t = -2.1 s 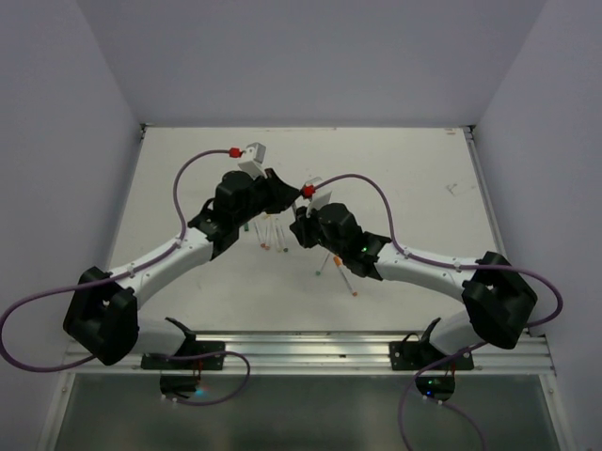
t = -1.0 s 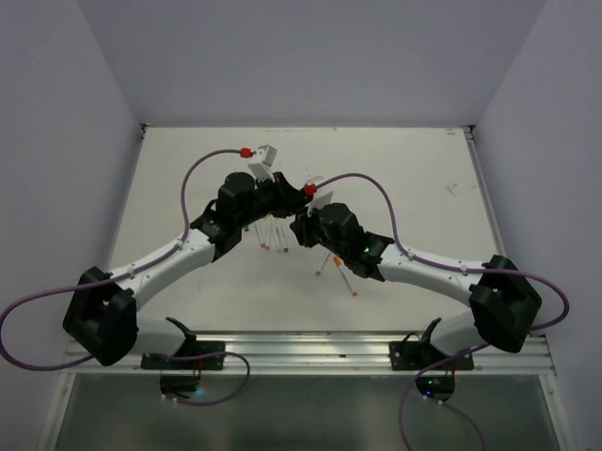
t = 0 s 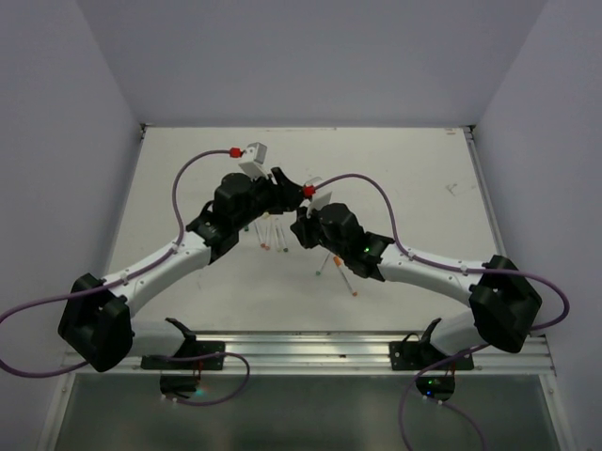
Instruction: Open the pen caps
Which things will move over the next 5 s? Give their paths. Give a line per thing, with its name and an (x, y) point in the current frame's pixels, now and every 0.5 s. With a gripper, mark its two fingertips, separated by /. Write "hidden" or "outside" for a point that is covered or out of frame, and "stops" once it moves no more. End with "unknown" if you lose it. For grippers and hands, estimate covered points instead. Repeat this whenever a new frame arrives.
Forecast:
white pen with lavender end: hidden (298, 217) (298, 212) (299, 205) (295, 216) (290, 226) (286, 227) (290, 239) stops
robot's left gripper: (296, 191)/(309, 190) (304, 192)/(306, 192) (302, 184)/(304, 184) (299, 165)/(302, 165) (237, 51)/(240, 50) (225, 81)/(227, 80) (242, 195)/(245, 194) (246, 214)/(248, 214) (249, 216)/(251, 215) (254, 217)/(256, 217) (269, 202)/(272, 201)
robot's right gripper: (292, 226)/(295, 224) (291, 228)/(294, 227) (289, 224)/(292, 222) (286, 209)/(289, 207) (298, 267)/(301, 265) (297, 262)/(300, 260) (283, 232)/(286, 231) (293, 238)/(297, 237) (290, 236)/(297, 235) (285, 238)/(292, 237) (305, 209)/(318, 207)

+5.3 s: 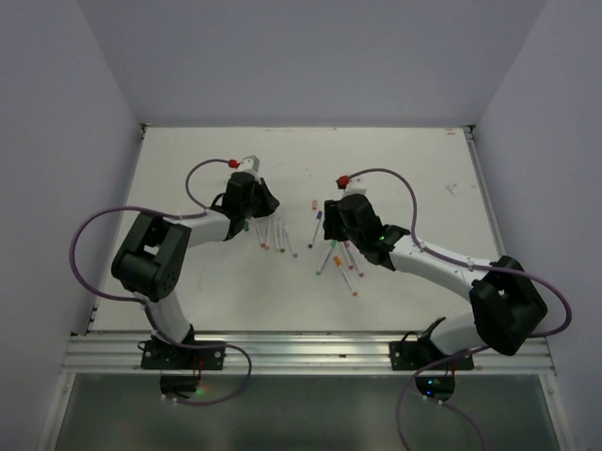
white pen with dark purple end: (315, 230) (315, 230) (315, 230) (315, 230) hidden hidden hidden (311, 207) (303, 211) (298, 213) (297, 211)
dark purple pen cap: (319, 215) (319, 215) (319, 215) hidden hidden hidden hidden (307, 193) hidden hidden hidden
robot's left gripper: (275, 203)/(278, 202) (277, 202)/(282, 201) (273, 203)/(283, 201) (234, 173)/(264, 168) (213, 188)/(246, 183) (218, 194)/(250, 191) (236, 199)/(265, 196) (265, 193)/(288, 187) (290, 191)/(303, 187) (296, 194)/(303, 191) (298, 191)/(300, 190)
robot's right gripper: (325, 223)/(342, 221) (336, 234)/(353, 231) (336, 236)/(353, 233) (317, 230)/(334, 228) (317, 238)/(331, 236) (327, 236)/(330, 235) (328, 229)/(331, 229) (313, 219)/(316, 218) (300, 223)/(303, 222) stops

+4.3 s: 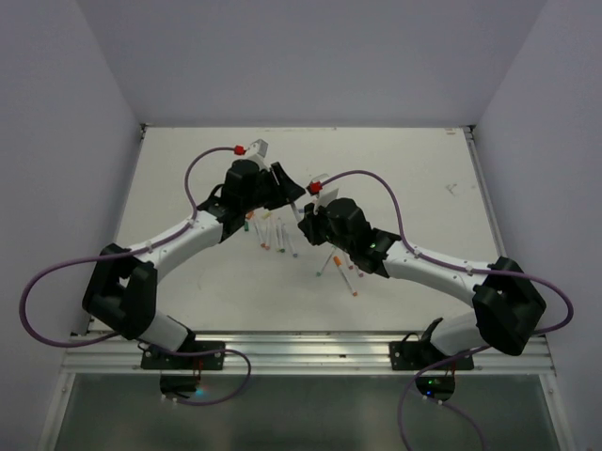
white pen with dark purple end: (298, 214) (297, 212) (296, 211) (295, 211) (294, 210) (293, 208) (291, 194) (290, 195) (294, 226) (297, 240) (297, 239)
robot's left gripper: (293, 194)/(304, 191) (298, 192)/(300, 191) (298, 188)/(300, 187) (297, 189)/(299, 189) (298, 190)/(300, 189) (294, 183)/(296, 183) (292, 162)/(294, 162) (289, 157)/(292, 156) (182, 7)/(184, 5) (227, 107)/(230, 106) (250, 202)/(252, 202)
robot's right gripper: (300, 223)/(302, 222) (299, 224)/(302, 223) (293, 226)/(303, 220) (291, 226)/(301, 221) (292, 221)/(294, 220) (289, 219)/(292, 218) (285, 203)/(288, 201) (284, 199)/(287, 198) (305, 267)/(308, 265) (292, 235)/(295, 233) (297, 243)/(300, 242)

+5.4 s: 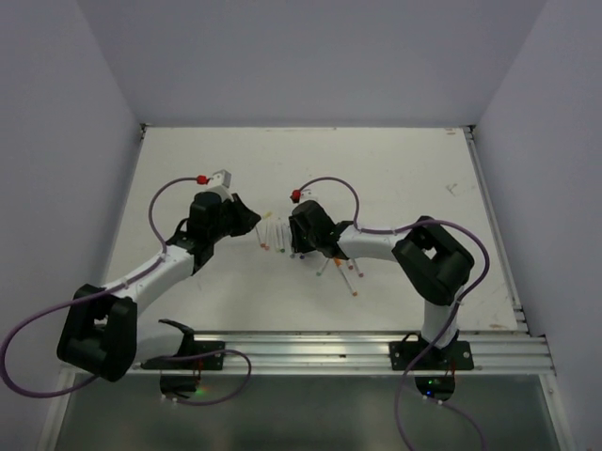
white pen with magenta end: (354, 257) (354, 257) (354, 257) (354, 257) (354, 257) (354, 257) (356, 257) (358, 237) (344, 229) (327, 226) (310, 222)
magenta pen cap: hidden hidden hidden hidden (347, 242) (348, 242) (350, 238) (353, 221) hidden hidden hidden
robot's left gripper: (256, 217)/(259, 216) (260, 219)/(263, 218) (262, 220)/(265, 220) (260, 219)/(268, 217) (243, 195)/(269, 190) (231, 195)/(260, 192) (233, 197)/(261, 194) (248, 201)/(272, 198) (282, 193)/(303, 188) (302, 205)/(320, 201) (309, 203)/(313, 202)
robot's right gripper: (293, 243)/(300, 241) (294, 243)/(304, 241) (316, 234)/(331, 231) (340, 241)/(355, 238) (356, 248)/(368, 247) (357, 262)/(366, 261) (358, 265)/(362, 264) (362, 255)/(365, 255) (326, 244)/(328, 243) (312, 236)/(315, 234) (310, 237)/(313, 236)

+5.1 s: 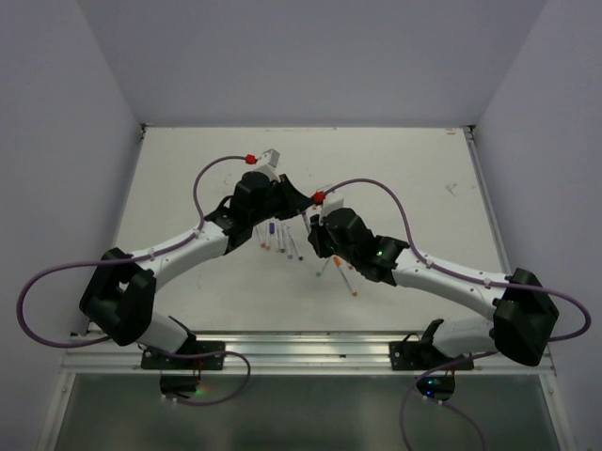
white pen with magenta end: (307, 222) (307, 220) (307, 218) (306, 211) (306, 210) (308, 235) (308, 238) (307, 239) (305, 244) stops
magenta pen cap: hidden (303, 209) hidden (303, 198) hidden (228, 86) hidden hidden hidden hidden hidden
robot's left gripper: (310, 202)/(312, 202) (311, 201)/(313, 200) (311, 197)/(313, 197) (310, 188)/(313, 188) (307, 159)/(309, 159) (203, 14)/(206, 13) (246, 140)/(249, 139) (253, 202)/(255, 201) (254, 213)/(257, 213) (258, 222)/(260, 222) (261, 217)/(266, 216)
robot's right gripper: (310, 237)/(313, 236) (304, 236)/(313, 232) (303, 231)/(306, 230) (302, 227)/(305, 225) (297, 206)/(300, 204) (317, 266)/(319, 264) (303, 240)/(306, 239) (305, 241)/(308, 240) (300, 244)/(308, 242) (304, 231)/(319, 228) (338, 240)/(354, 237)

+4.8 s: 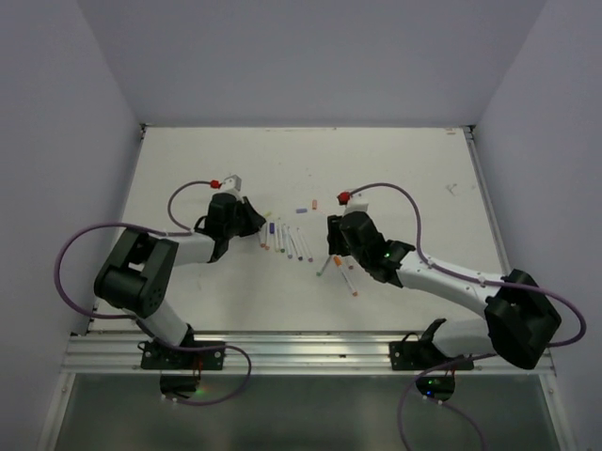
white pen with pink cap: (345, 250) (345, 250) (345, 250) hidden (352, 228) (345, 221) (332, 224) (328, 226) (325, 225) (323, 226) (321, 229)
robot's left gripper: (262, 220)/(264, 219) (256, 215)/(269, 211) (236, 192)/(262, 187) (230, 201)/(258, 197) (250, 206)/(276, 202) (295, 203)/(320, 199) (313, 200)/(337, 196) (316, 199)/(337, 196) (319, 197)/(330, 196) (323, 200)/(328, 199) (324, 201)/(327, 201)
robot's right gripper: (329, 237)/(344, 234) (351, 248)/(367, 246) (345, 259)/(357, 257) (347, 261)/(350, 260) (354, 252)/(356, 251) (347, 237)/(350, 236) (334, 238)/(336, 238) (330, 239)/(332, 239) (328, 240)/(331, 239) (328, 239)/(330, 238) (323, 241)/(332, 238)

